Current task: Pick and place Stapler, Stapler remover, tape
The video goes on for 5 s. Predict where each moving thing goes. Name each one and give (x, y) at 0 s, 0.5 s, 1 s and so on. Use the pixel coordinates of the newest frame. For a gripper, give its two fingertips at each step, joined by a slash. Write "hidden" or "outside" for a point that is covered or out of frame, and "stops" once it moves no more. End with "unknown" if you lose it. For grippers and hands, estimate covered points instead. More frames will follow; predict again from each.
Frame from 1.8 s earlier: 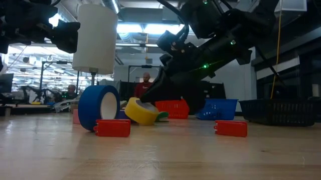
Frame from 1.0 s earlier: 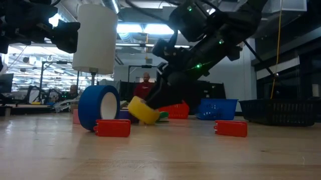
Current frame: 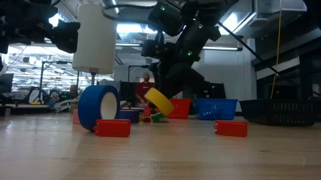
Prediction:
yellow tape roll: (159, 102) (176, 66) (207, 31) (236, 50) (256, 78) (265, 87) (267, 97) (268, 108) (271, 115) stops
robot's right gripper: (153, 103)/(152, 102) (172, 67)/(171, 67) (203, 35)/(201, 35) (232, 57)/(231, 57) (259, 85)/(259, 85) (271, 90)/(272, 90) (275, 104)/(277, 103) (270, 105)/(273, 103) (262, 100)/(266, 98) (228, 90)/(231, 91) (210, 80)/(211, 82)

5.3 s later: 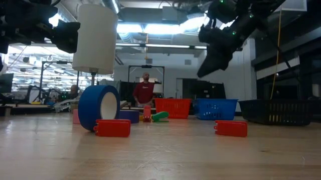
purple tape roll: (125, 116) (125, 116) (125, 116) (125, 116) (125, 116) (125, 116) (134, 115) (148, 86) (171, 51) (200, 44) (231, 58)
red stapler: (147, 114) (147, 114) (147, 114) (147, 114) (147, 114) (147, 114) (153, 114) (158, 114) stops
green stapler: (160, 117) (160, 117) (160, 117) (160, 117) (160, 117) (160, 117) (165, 117) (170, 117) stops
robot's right gripper: (198, 71)/(199, 73) (182, 61)/(181, 62) (149, 59)/(148, 61) (132, 85)/(130, 86) (131, 84)/(127, 84) (127, 108)/(123, 105) (135, 112)/(134, 111) (151, 77)/(150, 77) (177, 37)/(176, 38) (207, 36)/(206, 37) (236, 51)/(236, 52)

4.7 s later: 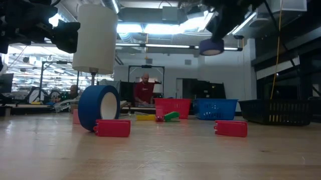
purple tape roll: (211, 48) (245, 64) (260, 93) hidden hidden hidden hidden hidden hidden hidden hidden
robot's left gripper: (79, 25)/(57, 12) (79, 25)/(57, 12) (79, 25)/(57, 12) (79, 25)/(57, 12) (79, 25)/(57, 12) (79, 25)/(57, 12) (79, 25)/(57, 12) (79, 25)/(57, 12) (79, 25)/(57, 12) (84, 24)/(67, 8) (90, 29)/(78, 12)
robot's right gripper: (216, 38)/(215, 39) (247, 57)/(247, 58) (259, 88)/(260, 88) (262, 100)/(263, 100) (262, 100)/(264, 101) (245, 72)/(246, 74) (227, 54)/(226, 56) (210, 32)/(209, 35) (209, 30)/(208, 33) (204, 23)/(205, 27) (200, 35)/(201, 39)

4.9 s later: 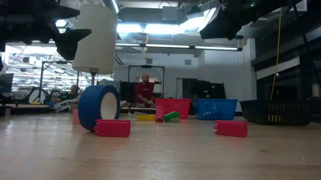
pink tape roll: (87, 116) (87, 116) (87, 116) (87, 116) (87, 116) (87, 116) (87, 116) (87, 116) (87, 116) (100, 98) (116, 75)
robot's left gripper: (90, 30)/(79, 14) (97, 25)/(86, 8) (105, 25)/(95, 8) outside outside (114, 8)/outside (114, 36)/(107, 26) (108, 76)/(101, 71) (97, 109)/(90, 109) (89, 121)/(82, 122) (99, 103)/(98, 103)
robot's right gripper: (201, 32)/(202, 36) (198, 43)/(200, 46) (199, 44)/(200, 46) (199, 44)/(200, 46) (199, 44)/(200, 46) (200, 43)/(200, 47) (202, 46)/(202, 49) (205, 51)/(205, 54) (205, 51)/(205, 54) (205, 51)/(205, 54) (204, 48)/(203, 51)

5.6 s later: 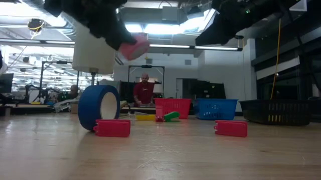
pink tape roll: (134, 47) (145, 21) (154, 0) (157, 0) (159, 0) (162, 3) (162, 15) (193, 37) (230, 62) (247, 74) (259, 83)
robot's left gripper: (138, 42)/(137, 41) outside outside outside outside outside (162, 16)/(160, 9) (155, 32)/(154, 28) (153, 38)/(153, 34) stops
robot's right gripper: (196, 38)/(197, 41) (181, 23)/(182, 27) (163, 3)/(164, 9) outside outside outside (160, 10)/(160, 12) (186, 50)/(185, 51) (231, 65)/(231, 65) (266, 88)/(265, 87) (271, 89)/(270, 88)

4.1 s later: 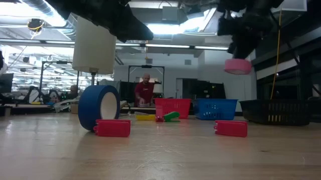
pink tape roll: (238, 66) (249, 75) (261, 84) (273, 93) (277, 102) (279, 107) stops
blue tape roll: (99, 109) (99, 109) (99, 109) (99, 109) (99, 109) (99, 109) (99, 109) (99, 108) (100, 108) (109, 107) (118, 110)
robot's left gripper: (153, 38)/(153, 35) (153, 38)/(153, 35) (153, 38)/(153, 35) (153, 37)/(153, 34) (153, 37)/(153, 34) (153, 37)/(153, 34) (147, 43)/(144, 38) (108, 77)/(95, 76) (113, 104)/(98, 107) (129, 108)/(115, 111) (140, 109)/(131, 110)
robot's right gripper: (238, 67)/(237, 68) (270, 91)/(269, 91) (272, 89)/(271, 88) (272, 89)/(271, 88) (277, 95)/(276, 95) (280, 96)/(276, 94) (249, 68)/(245, 69) (234, 59)/(231, 61) (231, 56)/(228, 59) stops

